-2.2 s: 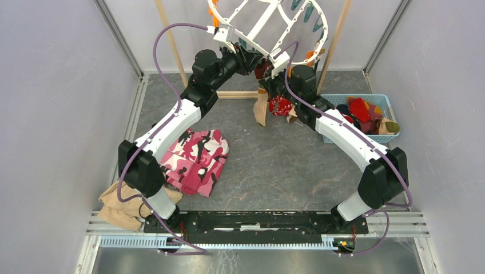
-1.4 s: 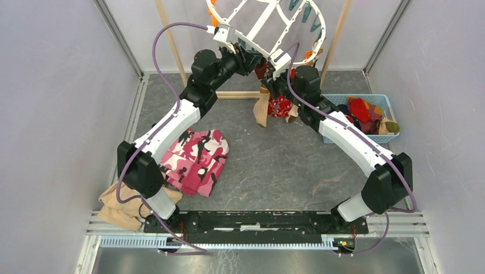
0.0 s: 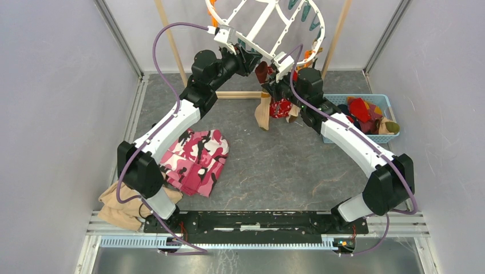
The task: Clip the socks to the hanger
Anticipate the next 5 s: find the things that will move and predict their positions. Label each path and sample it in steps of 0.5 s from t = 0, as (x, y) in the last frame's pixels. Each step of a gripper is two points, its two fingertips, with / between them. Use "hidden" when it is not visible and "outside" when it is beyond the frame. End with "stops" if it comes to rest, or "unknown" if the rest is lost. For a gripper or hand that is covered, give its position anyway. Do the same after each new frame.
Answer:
tan striped sock with maroon cuff: (263, 96) (262, 94) (260, 92) (260, 91) (261, 92) (267, 98) (271, 100) stops
robot's left gripper: (257, 54)/(262, 55) (257, 55)/(262, 56) (257, 55)/(262, 56) (254, 54)/(265, 57) (245, 55)/(261, 60) (244, 64)/(256, 68) (258, 68)/(269, 72) (261, 63)/(273, 65) (263, 60)/(275, 62) (265, 59)/(275, 61) (266, 55)/(274, 57)
robot's right gripper: (263, 83)/(263, 83) (262, 79)/(262, 79) (259, 75)/(259, 75) (259, 74)/(259, 74) (259, 75)/(259, 75) (265, 87)/(265, 87) (269, 88)/(269, 88) stops

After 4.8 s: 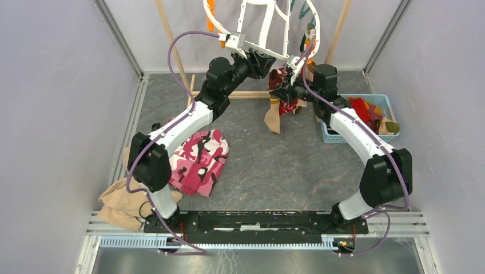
robot's left gripper: (266, 56)/(275, 58) (265, 55)/(276, 57) (268, 54)/(278, 58) (268, 56)/(280, 61) (258, 73)/(273, 79) (258, 81)/(270, 88) (266, 72)/(279, 76) (265, 67)/(277, 70) (261, 63)/(273, 65) (257, 59)/(270, 62) (261, 54)/(274, 57)

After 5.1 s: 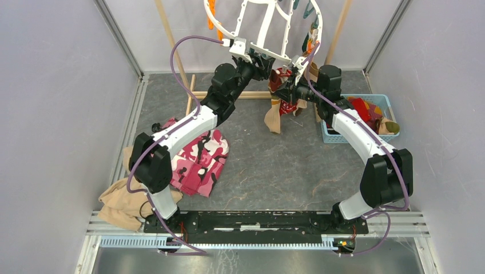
robot's right gripper: (272, 91)/(272, 91) (272, 91)/(272, 91) (272, 91)/(272, 91) (269, 93)/(269, 93) (266, 85)/(266, 85) (268, 84)/(268, 84) (270, 82)/(270, 82) stops

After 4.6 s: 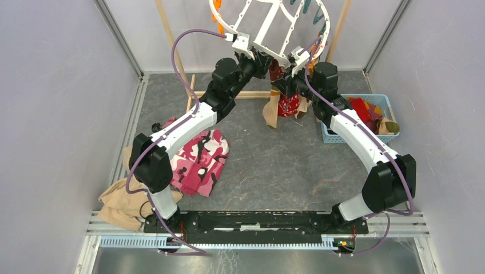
tan striped sock with maroon cuff: (273, 95) (271, 93) (270, 92) (272, 95) (276, 92) (279, 91) (278, 91) (275, 90) (272, 88) (269, 88) (266, 87)
tan striped sock with maroon cuff: (386, 126) (386, 126) (386, 126) (386, 126) (386, 126) hidden (386, 126) hidden (385, 125) (382, 116) (378, 107)
red sock with white pattern: (288, 92) (287, 92) (287, 92) (292, 92) (297, 89) (299, 89) (297, 89) (295, 90) (293, 90) (291, 90) (288, 91)
robot's left gripper: (269, 54)/(272, 54) (270, 53)/(273, 54) (268, 52)/(275, 54) (257, 58)/(275, 62) (236, 107)/(251, 118) (223, 134)/(239, 146) (215, 141)/(232, 151) (203, 136)/(220, 142) stops
robot's right gripper: (274, 81)/(274, 81) (272, 78)/(272, 78) (271, 75)/(271, 75) (268, 79)/(273, 75) (280, 109)/(294, 89) (334, 116)/(354, 103) (362, 113)/(385, 111) (373, 121)/(394, 123) (379, 124)/(380, 124) (387, 91)/(387, 91) (381, 88)/(381, 88)

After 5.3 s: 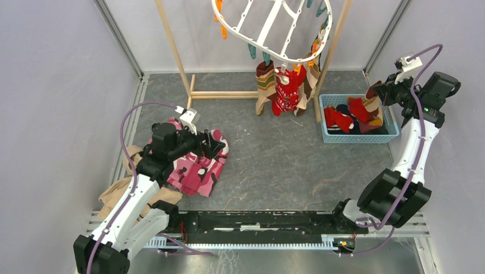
tan striped sock with maroon cuff: (374, 104) (314, 120) (279, 155) (276, 156) (271, 159) (263, 158) (262, 158) (263, 159) (263, 160) (264, 163) (265, 167)
robot's left gripper: (209, 136)/(224, 144) (232, 137)/(242, 150) (262, 155)/(271, 175) (268, 143)/(280, 160) (273, 153)/(273, 153) (264, 154)/(264, 154) (265, 151)/(265, 151) (265, 152)/(265, 152) (266, 154)/(266, 154) (244, 150)/(252, 166) (253, 154)/(258, 166)
robot's right gripper: (374, 86)/(374, 86) (324, 105)/(324, 105) (284, 142)/(284, 142) (278, 148)/(278, 148) (279, 153)/(277, 142) (275, 159)/(272, 139) (263, 162)/(260, 146) (263, 159)/(260, 148) (261, 152)/(261, 152) (266, 158)/(266, 158) (267, 166)/(267, 166)

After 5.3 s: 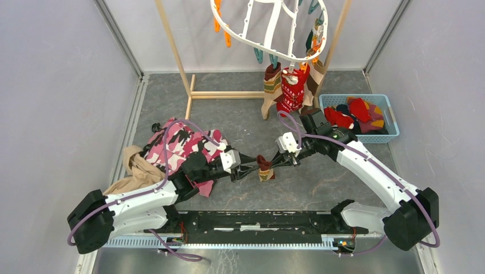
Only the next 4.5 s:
tan striped sock with maroon cuff: (265, 169) (265, 169) (265, 169) (265, 167) (264, 165) (263, 163) (263, 162) (263, 161) (267, 159) (274, 154)
robot's left gripper: (258, 160)/(260, 166) (261, 164)/(261, 164) (256, 158)/(259, 170) (262, 165)/(262, 165) (257, 160)/(257, 160) (259, 157)/(259, 157) (260, 153)/(260, 153) (260, 152)/(260, 152) (234, 127)/(244, 139) (240, 91)/(251, 101)
robot's right gripper: (267, 167)/(267, 167) (267, 167)/(267, 167) (267, 166)/(267, 166) (267, 166)/(267, 166) (272, 158)/(270, 148) (268, 165)/(265, 156) (266, 164)/(264, 154) (263, 157)/(263, 157) (272, 150)/(272, 150) (278, 145)/(278, 145)

